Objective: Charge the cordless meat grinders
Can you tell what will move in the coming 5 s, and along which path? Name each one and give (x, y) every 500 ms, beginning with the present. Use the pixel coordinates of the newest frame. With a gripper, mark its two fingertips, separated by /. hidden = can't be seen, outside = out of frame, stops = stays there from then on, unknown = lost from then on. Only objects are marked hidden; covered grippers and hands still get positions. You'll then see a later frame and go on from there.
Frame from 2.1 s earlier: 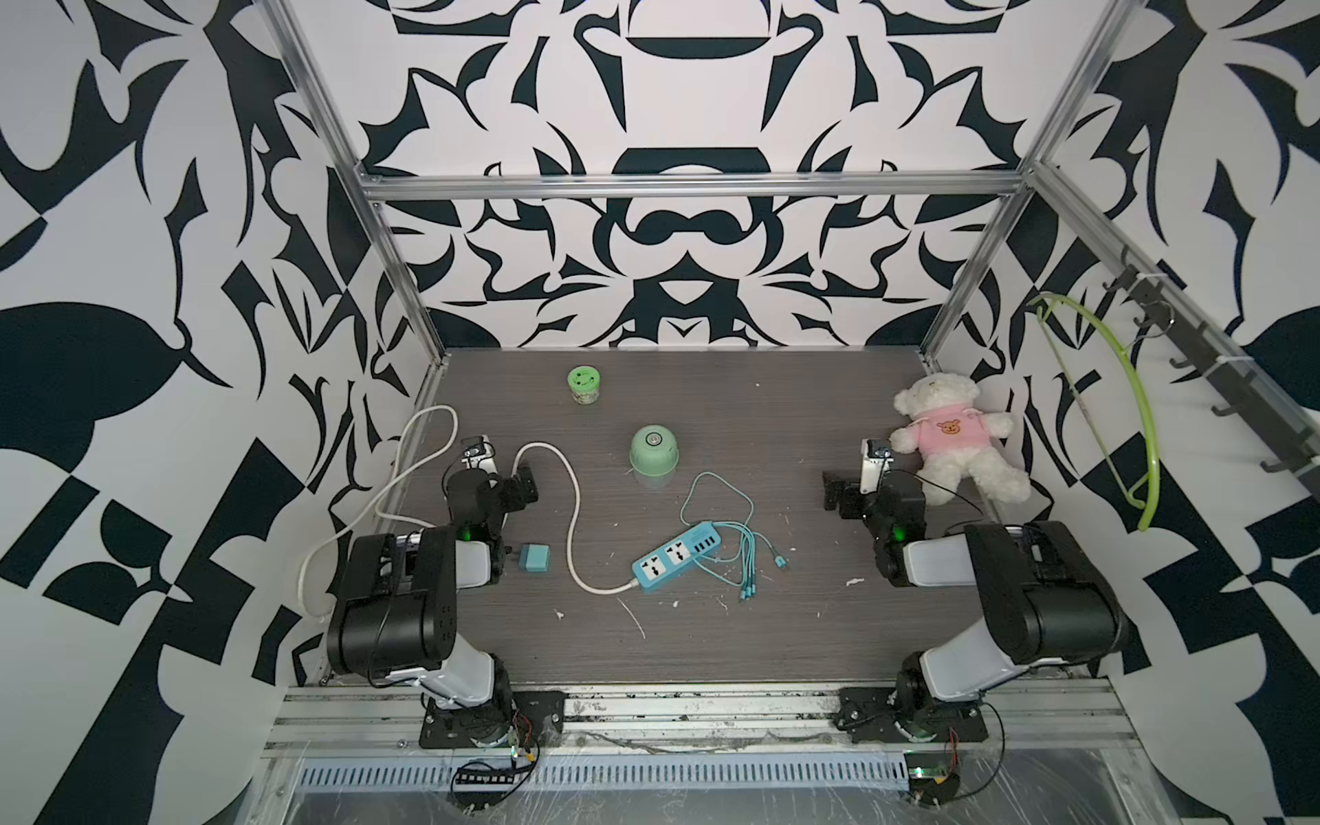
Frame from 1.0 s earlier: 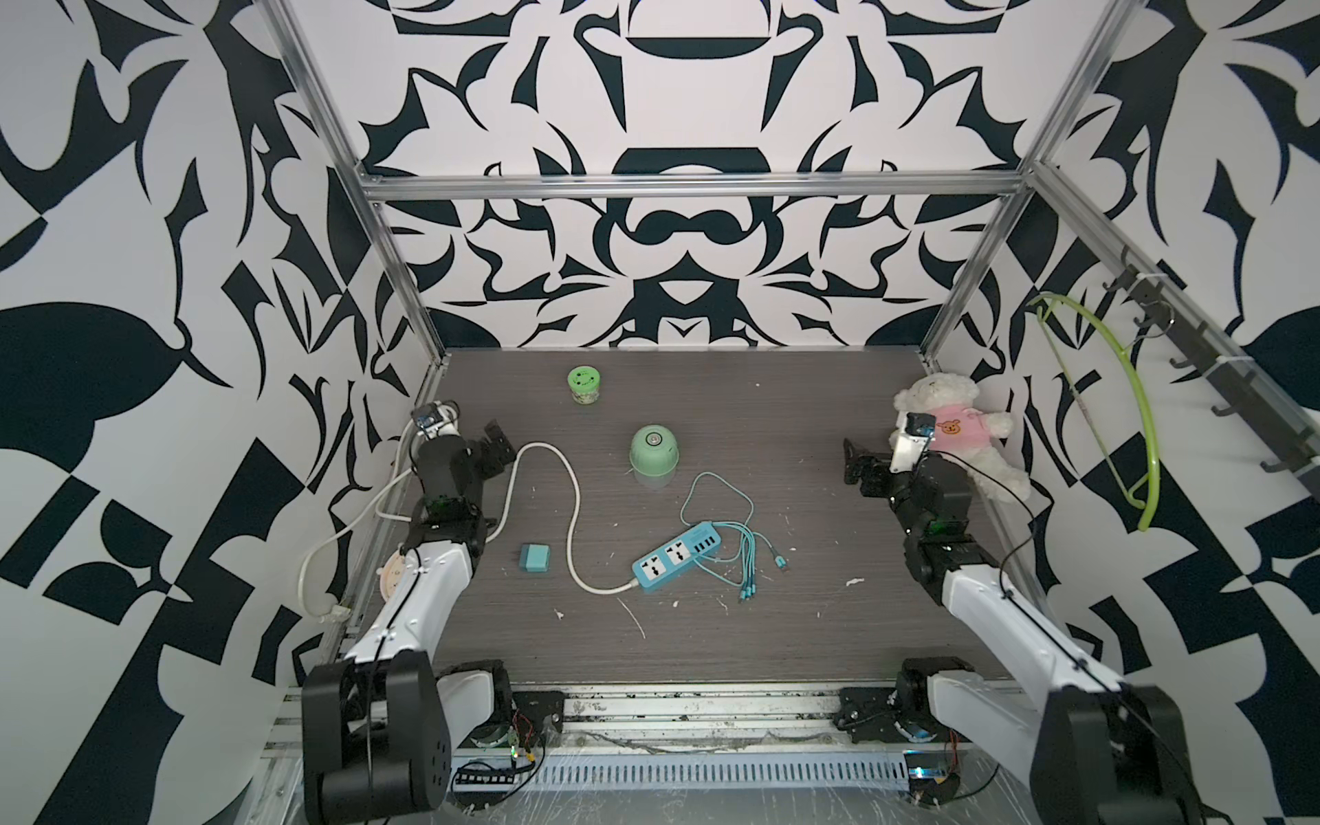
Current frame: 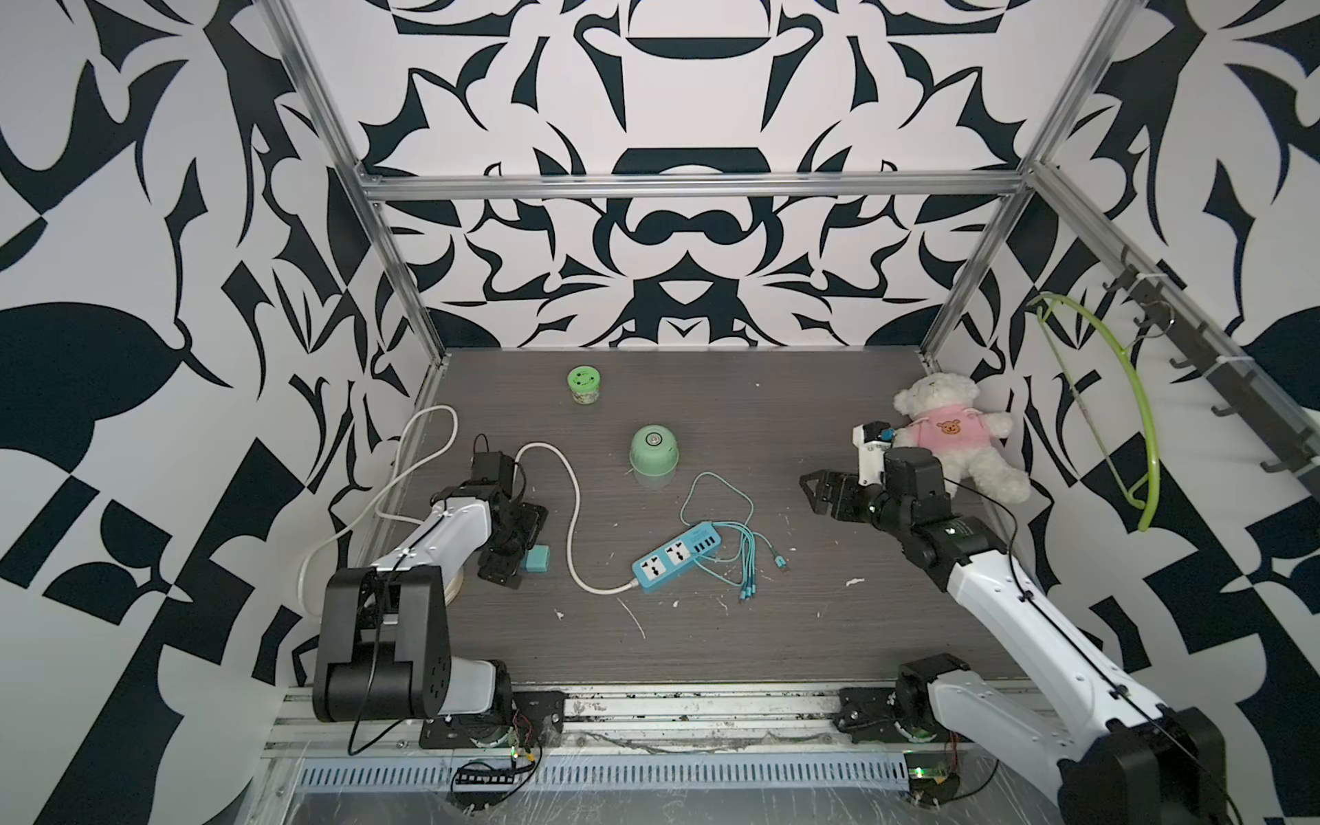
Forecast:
teal USB charger block: (534, 557) (544, 555) (573, 537) (598, 520) (600, 519) (605, 517) (618, 516) (657, 522) (668, 534) hidden hidden
robot's left gripper: (519, 577)/(538, 530) (527, 566)/(536, 543) (587, 539)/(592, 515) (590, 530)/(591, 505) (597, 531)/(597, 506) (600, 529)/(600, 504) (597, 538)/(597, 491) (552, 554)/(556, 507) (531, 575)/(536, 526) (525, 581)/(528, 533) (524, 585)/(527, 536)
robot's right gripper: (802, 479)/(842, 483) (776, 478)/(812, 478) (631, 520)/(663, 515) (606, 519)/(623, 520) (608, 512)/(628, 515) (596, 517)/(606, 518) (604, 516)/(610, 516) (657, 532)/(659, 522) (648, 543)/(645, 532) (643, 552)/(638, 542) (640, 560)/(635, 551)

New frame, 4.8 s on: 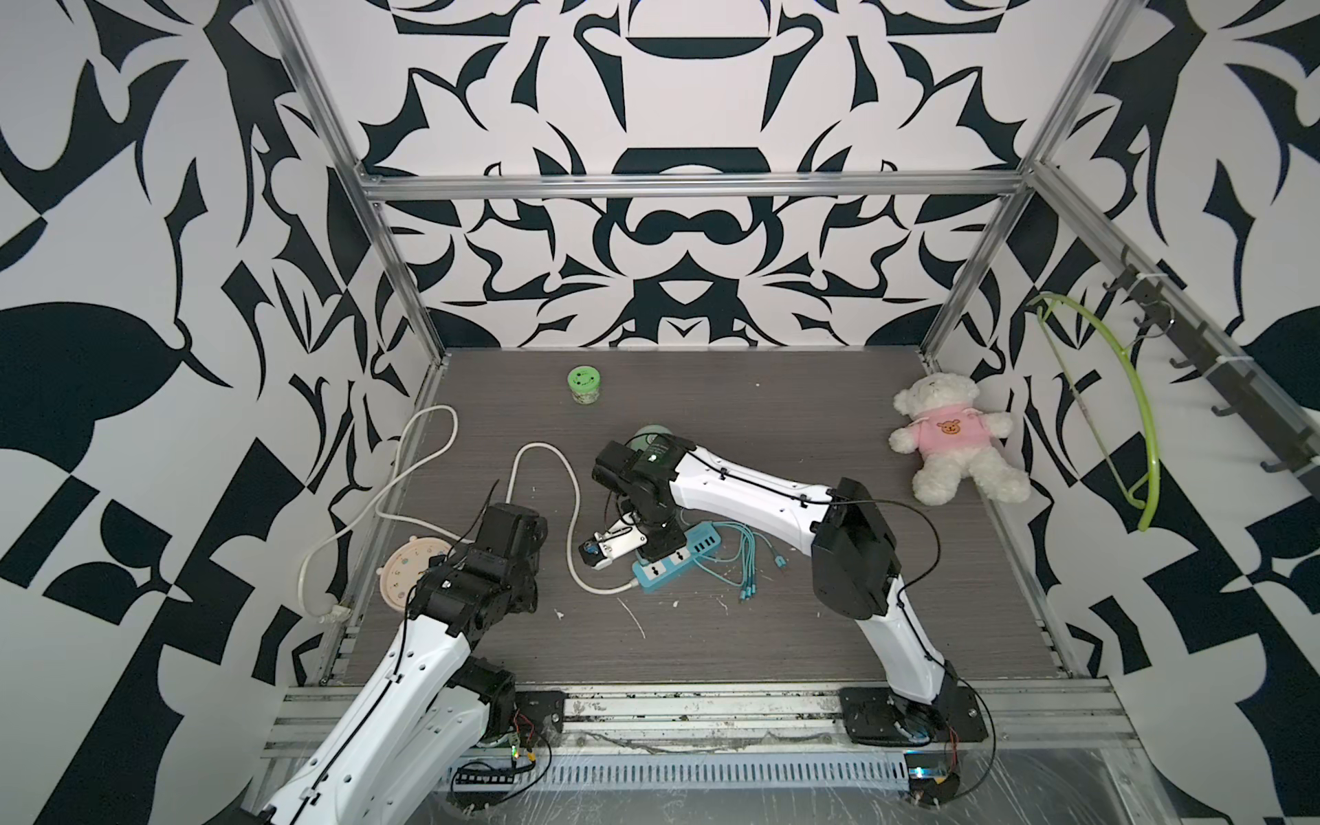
robot's left gripper: (525, 581)/(528, 532) (524, 585)/(527, 536) (524, 585)/(527, 536) (521, 584)/(524, 534) (512, 556)/(530, 508) (524, 517)/(557, 476) (528, 514)/(562, 473) (528, 513)/(562, 473) (531, 513)/(565, 473) (577, 482)/(610, 448) (727, 488)/(746, 444)
robot's right gripper: (640, 557)/(635, 547) (641, 560)/(636, 550) (641, 562)/(636, 552) (654, 586)/(630, 540) (671, 534)/(686, 506) (776, 538)/(801, 536) (763, 554)/(781, 548) (768, 559)/(777, 556) (768, 565)/(776, 562) (775, 554)/(777, 554) (790, 539)/(792, 538)

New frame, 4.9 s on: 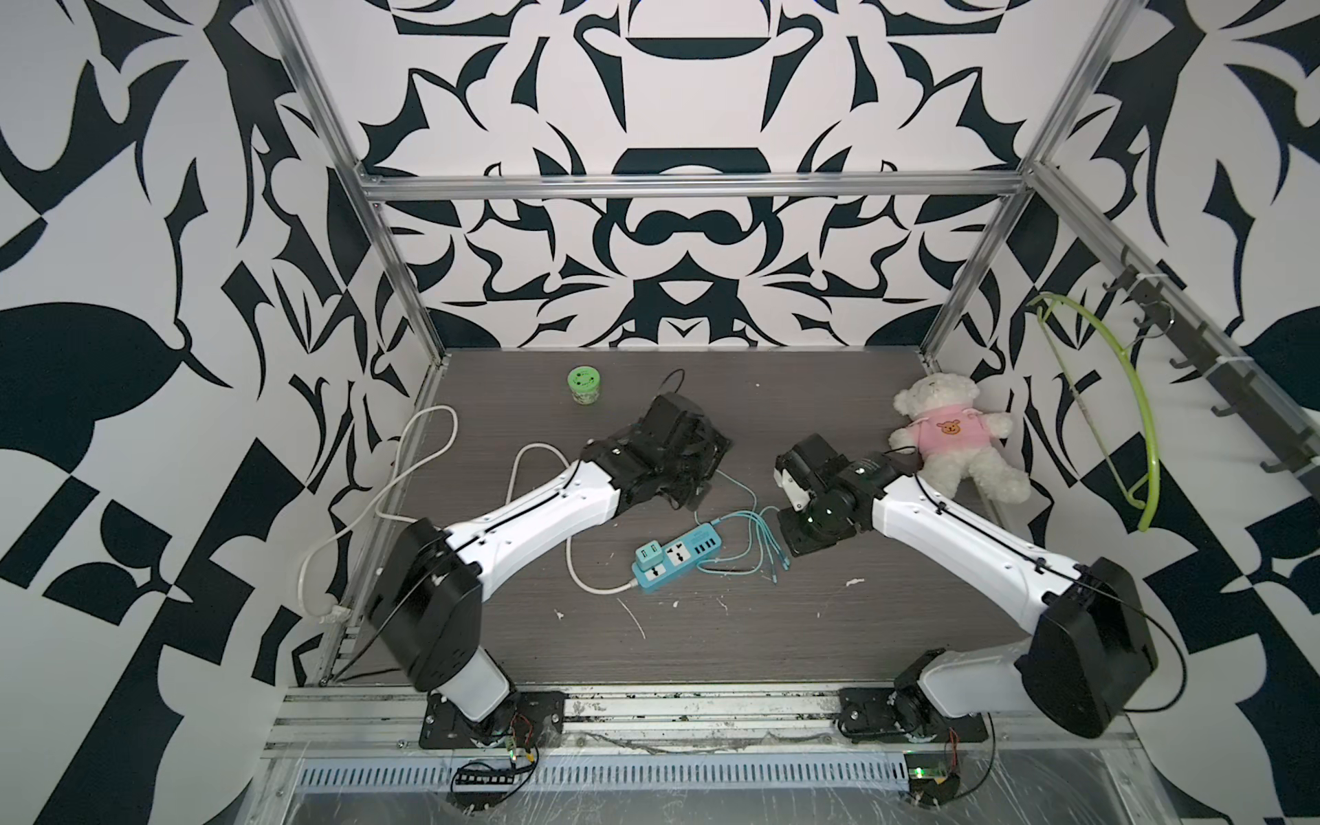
robot's left gripper: (709, 482)/(731, 441) (765, 500)/(778, 451) (783, 491)/(793, 449) (785, 455)/(786, 454) (777, 430)/(778, 429) (773, 447)/(774, 446) (767, 449)/(768, 448) (766, 446)/(767, 445) (765, 448)/(766, 447) (752, 454)/(764, 434) (642, 433)/(675, 412)
robot's right gripper: (786, 541)/(788, 541) (810, 514)/(812, 513) (802, 497)/(804, 496) (794, 510)/(802, 508) (797, 509)/(827, 495) (781, 494)/(804, 484) (756, 486)/(776, 476) (754, 472)/(768, 467) (759, 468)/(768, 464) (769, 469)/(769, 469) (756, 465)/(756, 465)

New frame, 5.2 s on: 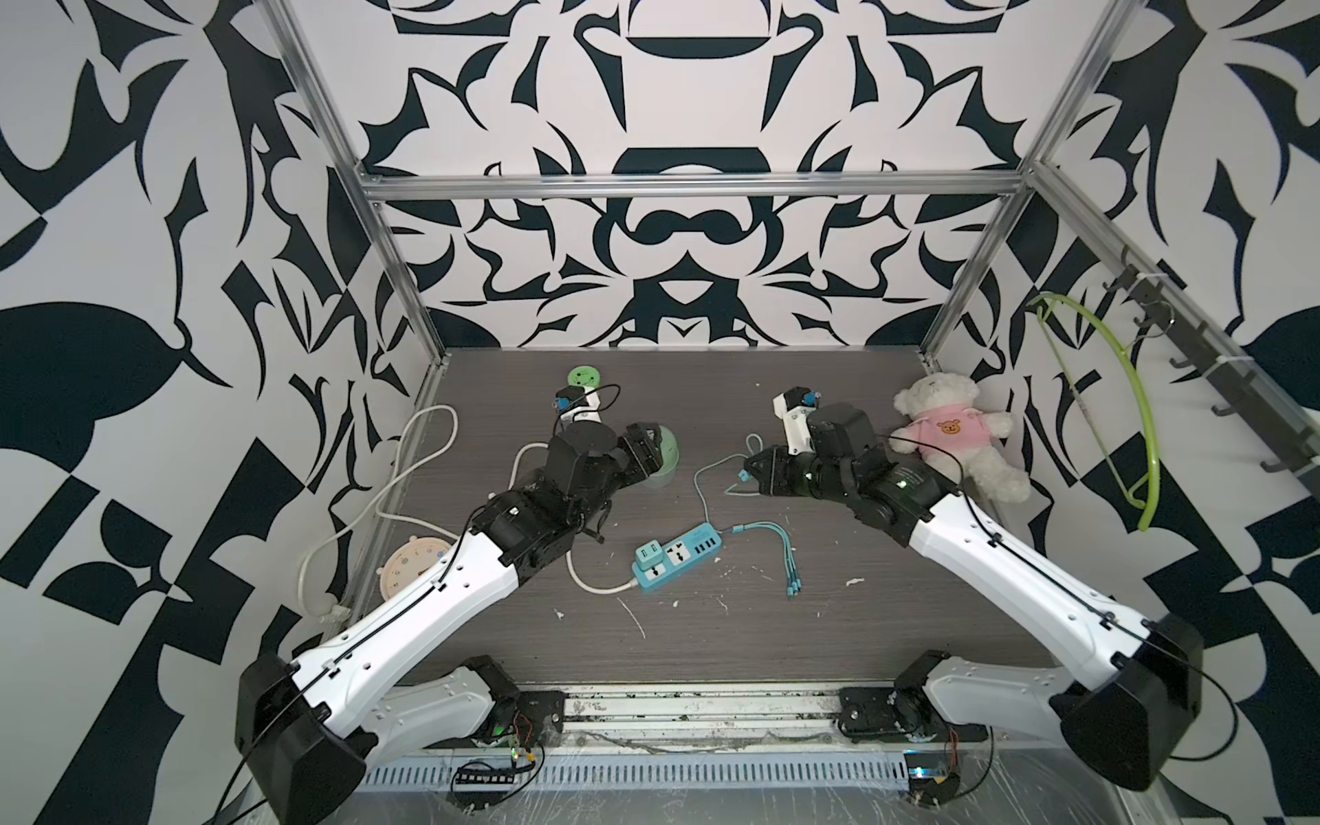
robot's left gripper: (617, 442)/(655, 426) (530, 516)/(550, 481) (511, 532)/(527, 494) (511, 533)/(527, 495) (511, 533)/(527, 495) (511, 533)/(527, 495) (510, 533)/(526, 494) (510, 534)/(526, 495) (512, 533)/(529, 495) (591, 486)/(622, 479) (688, 507)/(701, 524)
robot's right gripper: (744, 464)/(744, 464) (671, 516)/(671, 516) (654, 529)/(654, 529) (647, 529)/(647, 529) (646, 531)/(646, 531) (646, 533)/(646, 533) (649, 537)/(649, 537) (642, 532)/(643, 532) (647, 531)/(648, 531) (695, 485)/(695, 484) (701, 498)/(701, 498)

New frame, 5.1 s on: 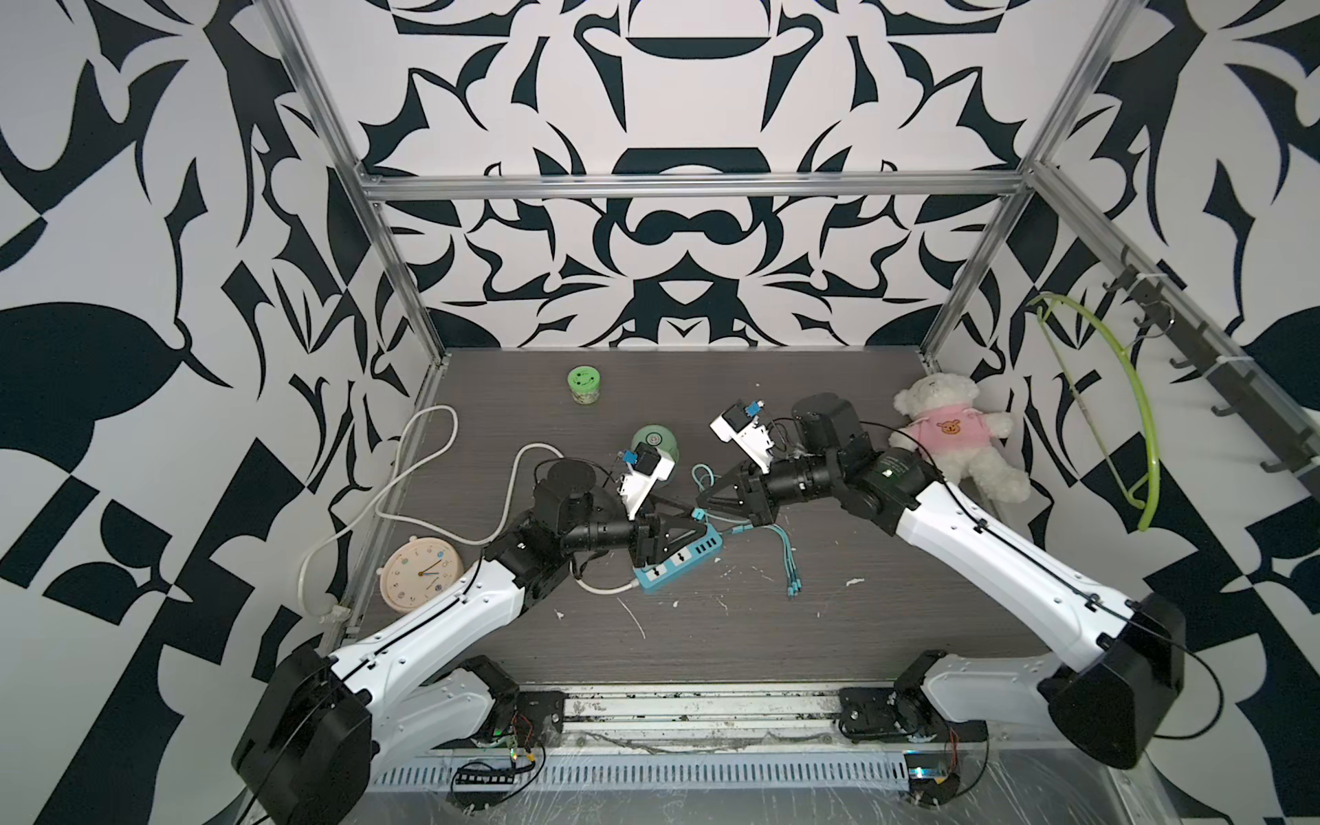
robot's left gripper: (695, 511)/(705, 528) (701, 514)/(702, 516) (698, 497)/(700, 499) (707, 493)/(709, 495) (697, 485)/(715, 510) (552, 475)/(604, 462) (512, 520)/(543, 481) (516, 524)/(546, 485) stops
robot's right gripper: (699, 498)/(699, 498) (697, 493)/(708, 484) (709, 463)/(728, 475) (714, 478)/(717, 481) (712, 481)/(713, 481) (684, 510)/(684, 510) (644, 523)/(644, 523) (639, 529)/(639, 529) stops

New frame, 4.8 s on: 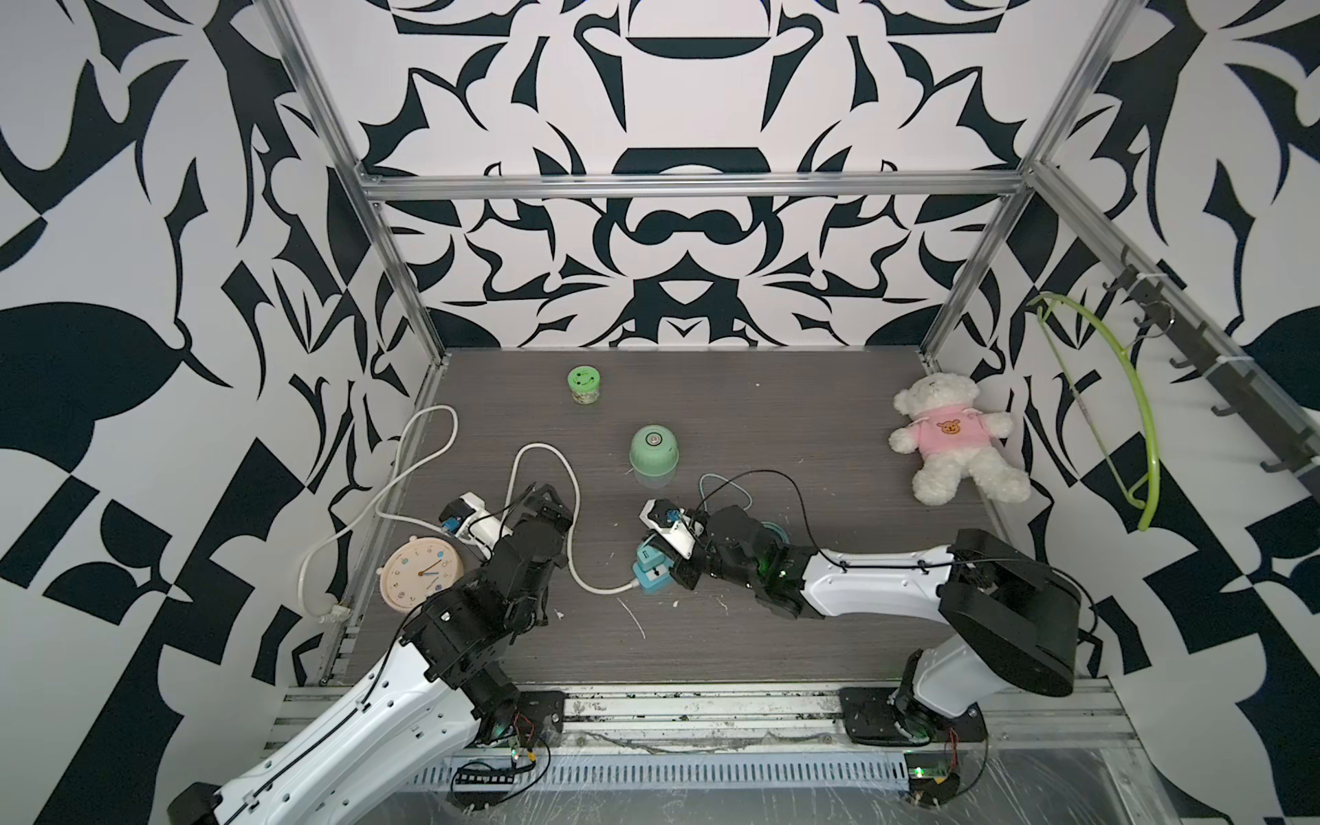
robot's left gripper: (520, 527)/(551, 488) (522, 526)/(553, 487) (522, 517)/(555, 480) (542, 500)/(580, 465) (543, 496)/(580, 462) (545, 495)/(583, 461) (546, 496)/(583, 462) (547, 496)/(584, 462) (547, 496)/(584, 462) (562, 485)/(603, 456) (641, 469)/(680, 461)
robot's right gripper: (643, 535)/(644, 535) (647, 560)/(656, 542) (710, 520)/(731, 505) (789, 574)/(810, 575) (789, 570)/(799, 570) (777, 573)/(785, 573) (775, 574)/(780, 574) (768, 564)/(775, 564) (768, 569)/(774, 569) (767, 569)/(767, 569) (772, 545)/(772, 545)

